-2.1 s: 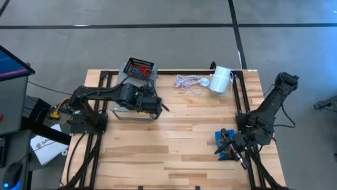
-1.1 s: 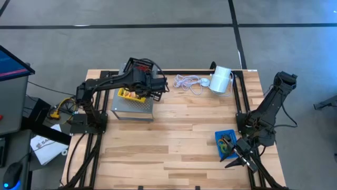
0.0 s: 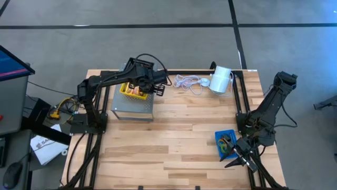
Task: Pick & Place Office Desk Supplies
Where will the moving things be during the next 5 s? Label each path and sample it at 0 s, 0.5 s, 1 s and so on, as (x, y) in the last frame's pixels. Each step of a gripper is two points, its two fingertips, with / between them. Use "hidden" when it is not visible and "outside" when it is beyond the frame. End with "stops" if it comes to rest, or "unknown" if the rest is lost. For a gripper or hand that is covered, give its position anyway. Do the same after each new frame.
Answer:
robot's left gripper: (149, 91)/(149, 91) (149, 92)/(150, 92) (148, 93)/(152, 93) (147, 91)/(151, 92) (176, 113)/(176, 118) (171, 137)/(169, 141) (157, 136)/(155, 139) (147, 131)/(144, 135) stops
robot's right gripper: (225, 168)/(221, 162) (226, 168)/(221, 163) (226, 168)/(221, 163) (226, 168)/(221, 162) (224, 154)/(222, 148) (219, 150)/(222, 147) (213, 149)/(216, 147) (212, 147)/(218, 144) (215, 145)/(220, 143) (216, 146)/(221, 143) (214, 146)/(215, 146)

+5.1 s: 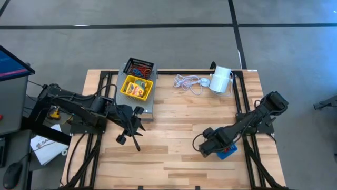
blue basket of rubber bands: (223, 144) (205, 146) (179, 142) (177, 144) (176, 145) stops
robot's left gripper: (145, 131)/(143, 135) (145, 131)/(143, 135) (145, 131)/(142, 135) (143, 131)/(141, 135) (143, 131)/(141, 135) (141, 136)/(139, 140) (156, 141)/(157, 144) (166, 143)/(168, 145) (166, 141)/(169, 142) (165, 143)/(169, 144) (160, 139)/(166, 140)
robot's right gripper: (212, 147)/(213, 147) (197, 152)/(198, 152) (175, 151)/(175, 151) (172, 155)/(173, 154) (169, 159)/(171, 154) (171, 154)/(173, 147) (208, 140)/(210, 135) (226, 141)/(227, 135) (238, 139)/(238, 134) (240, 136)/(240, 131) (241, 137)/(241, 132)

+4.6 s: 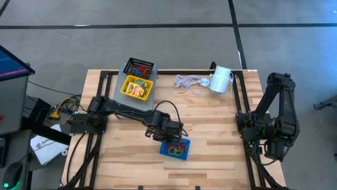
blue basket of rubber bands: (175, 147) (174, 147) (173, 146) (174, 146) (175, 146) (175, 146) (175, 148) (162, 140) (146, 129) (134, 110) (134, 107)
robot's left gripper: (164, 142)/(169, 144) (161, 139)/(166, 140) (163, 141)/(167, 142) (160, 142)/(165, 142) (159, 143)/(164, 143) (160, 146)/(164, 147) (165, 147)/(165, 147) (166, 148)/(166, 148) (137, 131)/(137, 131) (122, 114)/(122, 114) (122, 109)/(122, 109)

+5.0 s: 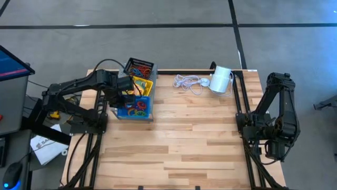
robot's left gripper: (122, 109)/(122, 109) (121, 109)/(121, 109) (121, 109)/(121, 109) (121, 107)/(121, 107) (122, 107)/(122, 107) (122, 106)/(122, 106) (122, 107)/(122, 106) (120, 105)/(123, 105) (125, 104)/(127, 103) (122, 103)/(125, 103) (122, 102)/(125, 102)

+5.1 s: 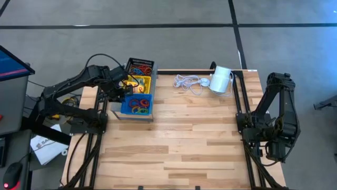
robot's left gripper: (122, 102)/(125, 102) (120, 101)/(123, 100) (117, 92)/(118, 92) (119, 105)/(118, 108) (116, 110)/(115, 113) (118, 113)/(117, 116) stops
robot's right gripper: (241, 139)/(241, 135) (241, 140)/(241, 135) (234, 132)/(235, 127) (239, 106)/(237, 103) (243, 98)/(241, 95) (238, 95)/(236, 92) (236, 103)/(235, 100) (236, 120)/(235, 117) (221, 120)/(220, 117) (212, 113)/(211, 110) (216, 104)/(215, 101)

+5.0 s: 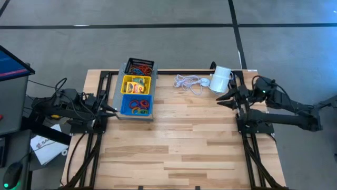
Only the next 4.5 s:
robot's left gripper: (119, 112)/(118, 115) (121, 112)/(120, 115) (127, 119)/(126, 122) (125, 130)/(123, 133) (119, 138)/(117, 140) (120, 136)/(118, 138) (116, 145)/(116, 145) (119, 146)/(119, 146) (121, 147)/(121, 147) (122, 147)/(122, 147)
robot's right gripper: (216, 104)/(215, 101) (218, 103)/(217, 101) (215, 106)/(214, 104) (214, 109)/(213, 107) (214, 109)/(213, 107) (214, 109)/(213, 107) (214, 110)/(214, 108) (216, 112)/(215, 109) (216, 114)/(215, 112) (212, 116)/(212, 114)

